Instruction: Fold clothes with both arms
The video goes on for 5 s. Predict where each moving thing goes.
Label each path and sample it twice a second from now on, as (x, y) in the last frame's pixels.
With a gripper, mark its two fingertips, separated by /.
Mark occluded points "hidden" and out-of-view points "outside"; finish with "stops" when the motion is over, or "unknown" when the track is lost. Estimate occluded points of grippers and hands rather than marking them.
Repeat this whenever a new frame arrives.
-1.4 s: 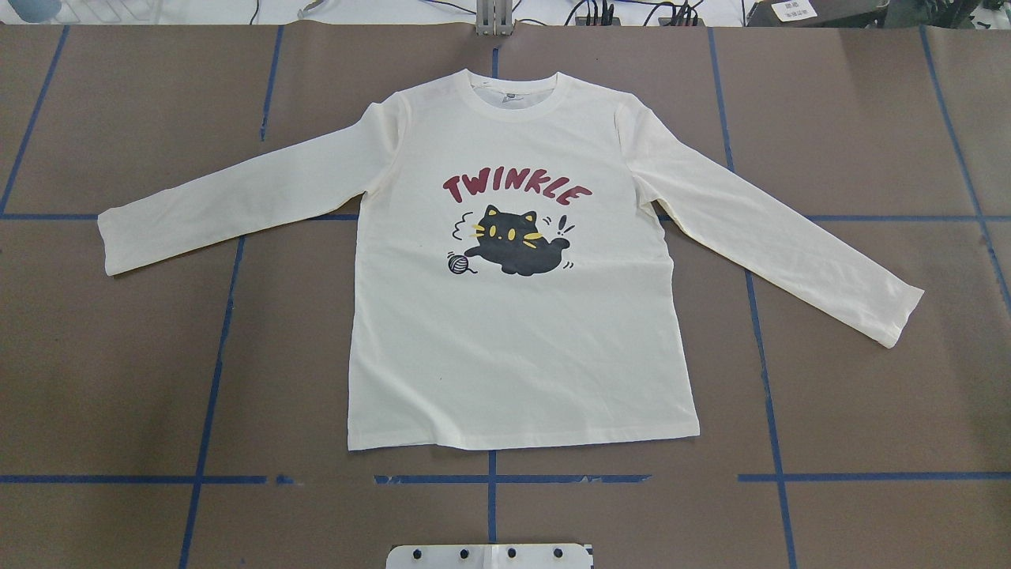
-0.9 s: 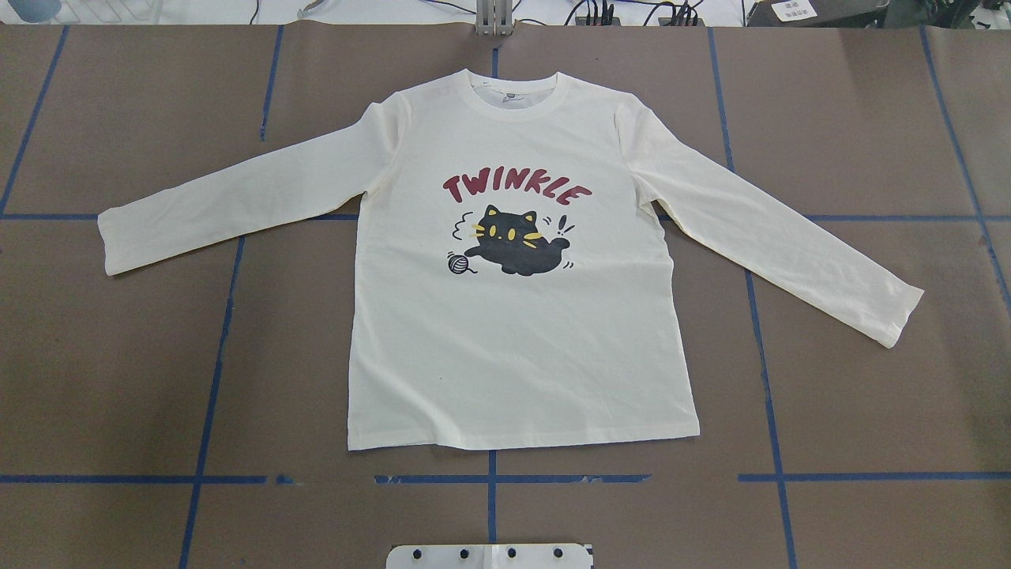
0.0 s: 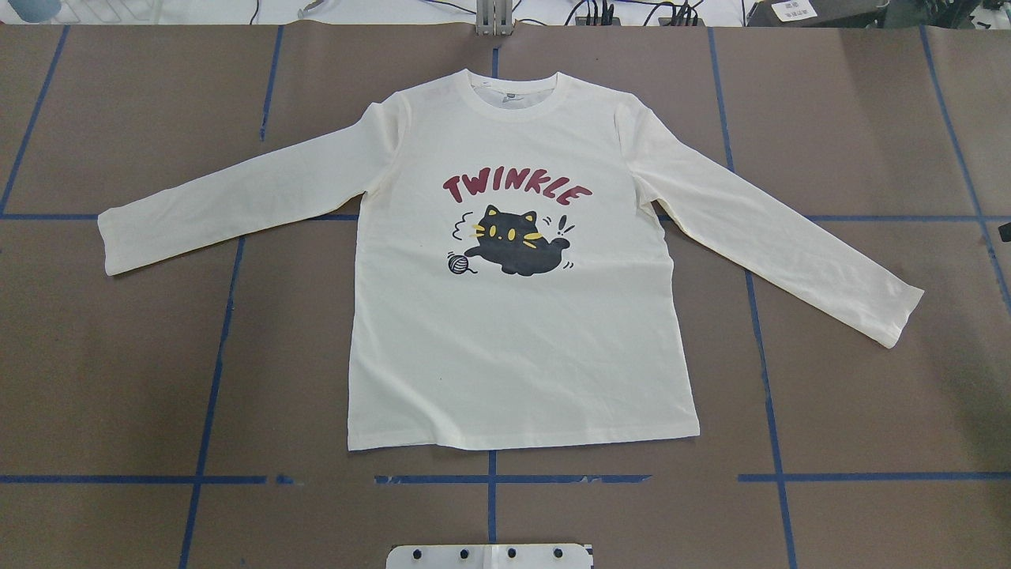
white long-sleeve shirt: (510, 258) (510, 258) (510, 258) (510, 258) (510, 258) (510, 258) (509, 257) (503, 255) (495, 254) (486, 254) (480, 259)
robot's right gripper: (1004, 236)/outside (906, 276)/(958, 274) (885, 302)/(938, 300) (885, 306)/(937, 305) (883, 313)/(926, 311) (880, 313)/(913, 311) (879, 303)/(880, 303) (844, 249)/(846, 249) (734, 128)/(736, 128) (574, 55)/(576, 55) (455, 102)/(457, 102)

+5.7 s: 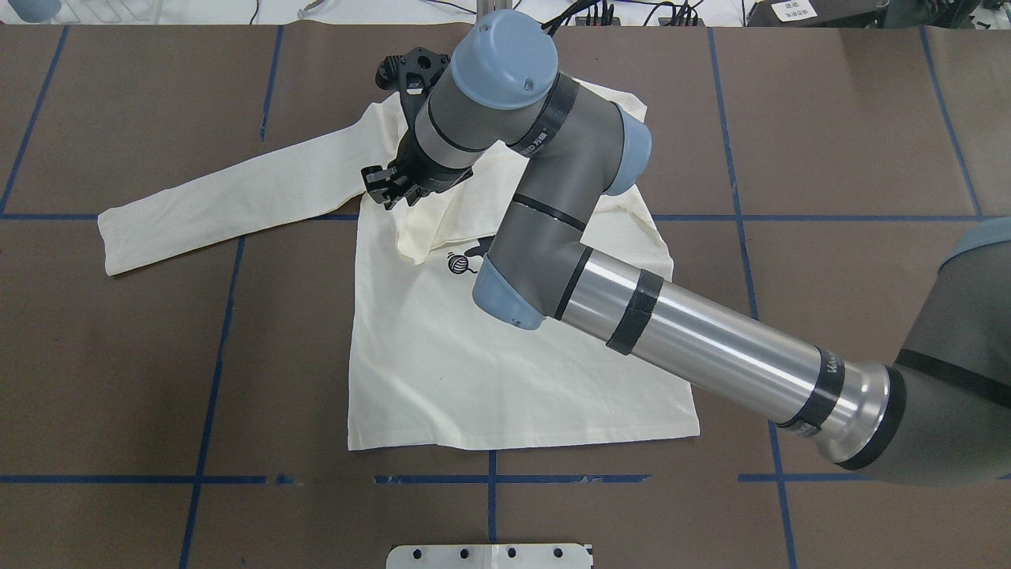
robot's left gripper: outside outside outside (4, 219)/(66, 217) (54, 231)/(110, 226) (71, 230)/(127, 226) (75, 238)/(131, 234) (77, 239)/(129, 236) (88, 239)/(127, 236) (102, 237)/(124, 236) (117, 234)/(118, 234)
robot's right gripper: (390, 202)/(403, 200) (335, 202)/(395, 200) (450, 191)/(513, 192) (661, 181)/(721, 176) (758, 180)/(819, 178) (770, 181)/(830, 180) stops

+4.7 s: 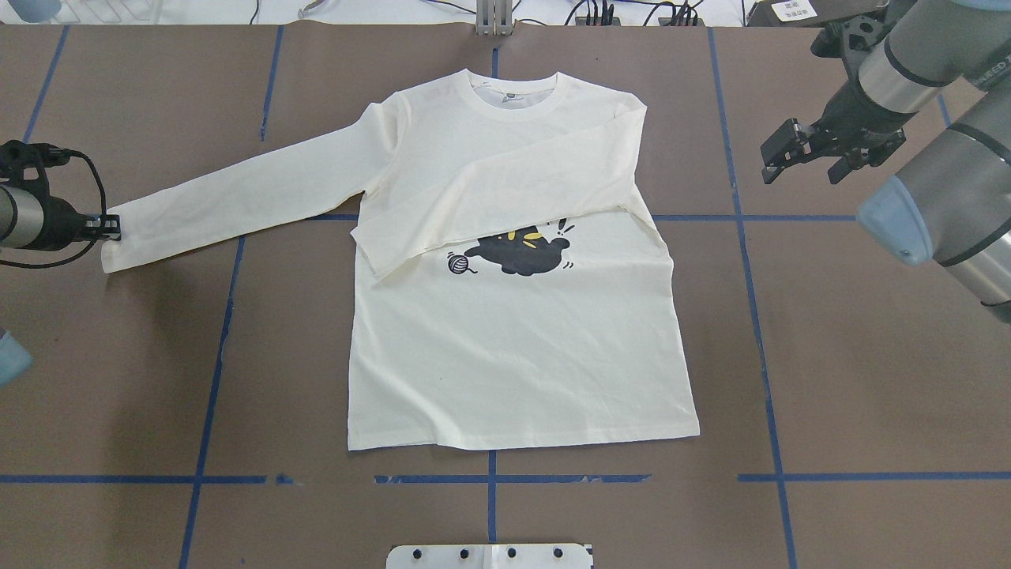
white long-sleeve shirt: (479, 261) (480, 261) (487, 261) (508, 264) (514, 265) stops
robot's left gripper: (112, 235)/(120, 235) (125, 228)/(126, 228) (194, 178)/(196, 178) (358, 91)/(360, 90) (567, 92)/(569, 91) (631, 159)/(633, 158) (652, 221)/(673, 210) (564, 240)/(623, 222) (422, 257)/(486, 255) (353, 267)/(420, 270) (350, 268)/(417, 271)
robot's right gripper: (767, 179)/(827, 179) (771, 179)/(832, 179) (824, 194)/(886, 197) (889, 217)/(953, 217) (896, 216)/(960, 217) (893, 214)/(958, 215) (877, 206)/(941, 206) (790, 216)/(850, 220) (699, 304)/(758, 314) (657, 394)/(717, 403) (656, 415)/(713, 422)

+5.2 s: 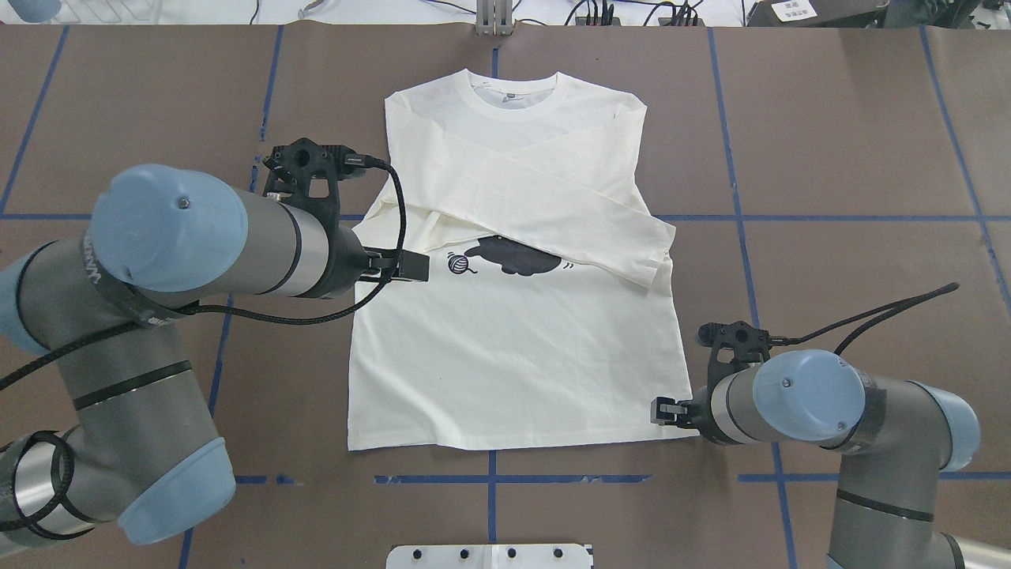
white long-sleeve shirt: (518, 269) (518, 269) (518, 269) (518, 269) (518, 269) (518, 269) (518, 269) (518, 269) (515, 272) (523, 320) (519, 329)
robot's left gripper: (351, 268)/(418, 271) (351, 267)/(418, 271) (323, 301)/(388, 295) (324, 409)/(382, 391) (332, 451)/(382, 434) (337, 450)/(374, 438) (341, 447)/(371, 437) (357, 441)/(358, 441) (345, 442)/(346, 441) (319, 496)/(321, 496) (317, 549)/(318, 549)
robot's right gripper: (660, 417)/(710, 424) (680, 425)/(683, 425) (674, 421)/(676, 421) (669, 413)/(670, 414) (666, 408)/(668, 408) (667, 406)/(668, 407) (669, 406)/(670, 407) (670, 406)/(671, 407) (685, 408)/(687, 408) (734, 463)/(736, 463) (728, 487)/(730, 487)

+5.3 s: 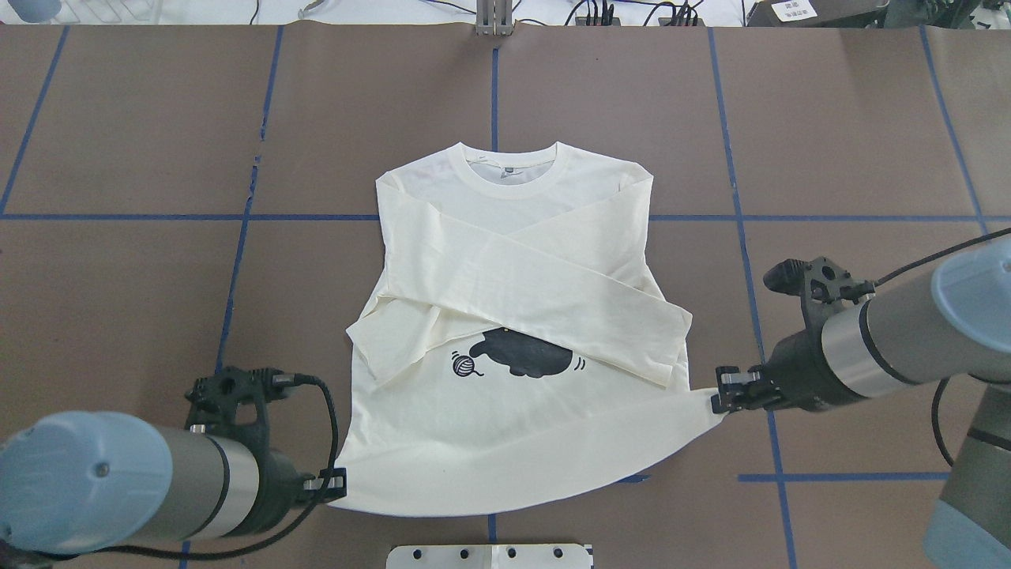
white long-sleeve shirt: (517, 335) (518, 283) (515, 256) (515, 248) (515, 240) (515, 237) (515, 239) (515, 240) (515, 240) (516, 241) (525, 252)
robot's left gripper: (323, 498)/(324, 498) (316, 346)/(317, 345) (333, 226)/(334, 226) (342, 185)/(343, 184) (339, 175)/(340, 174) (349, 166)/(349, 166) (351, 164)/(359, 162) (333, 165)/(384, 147) stops
robot's right gripper: (714, 411)/(716, 411) (705, 264)/(707, 265) (676, 179)/(678, 179) (656, 142)/(657, 143) (662, 141)/(664, 141) (655, 137)/(656, 138) (647, 136)/(663, 142) (635, 177)/(686, 194) (648, 266)/(701, 281) (650, 293)/(692, 303) (668, 317)/(671, 317)

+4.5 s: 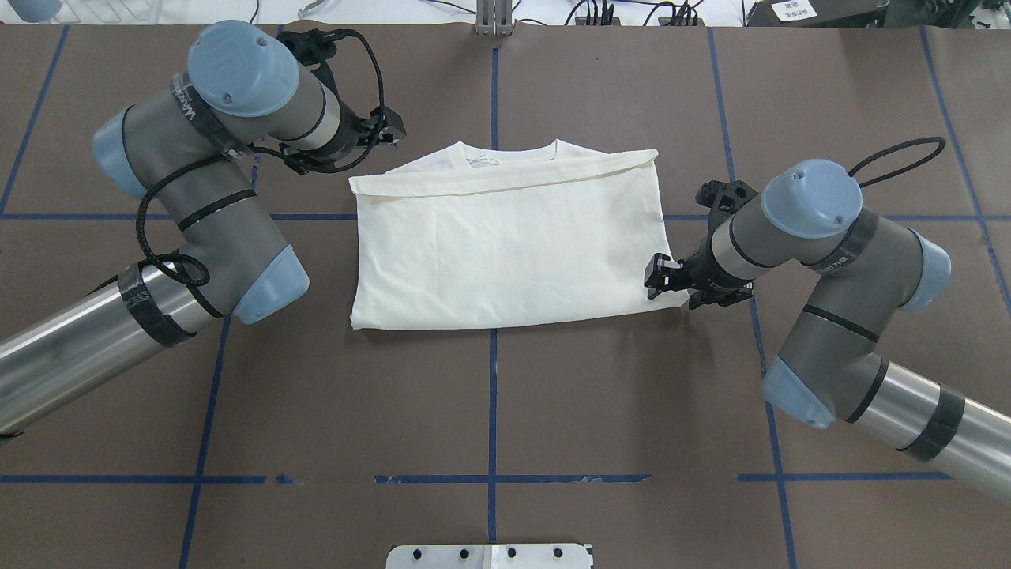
white long-sleeve shirt: (515, 240) (524, 251) (561, 308) (621, 401) (630, 416) (630, 416) (630, 416) (628, 412) (589, 377) (557, 339) (534, 294)
robot's left gripper: (335, 165)/(392, 146) (336, 166)/(392, 146) (343, 171)/(400, 152) (365, 203)/(422, 185) (385, 313)/(441, 290) (415, 406)/(466, 379) (429, 395)/(474, 372) (453, 376)/(473, 365) (443, 325)/(447, 323) (429, 199)/(433, 198) (449, 131)/(453, 130)
robot's right gripper: (649, 291)/(696, 303) (667, 311)/(671, 312) (700, 449)/(703, 449) outside (666, 489)/(728, 492) (655, 377)/(716, 389) (652, 362)/(712, 376) (652, 361)/(713, 375) (653, 359)/(713, 373) (653, 345)/(713, 359) (641, 329)/(700, 343)

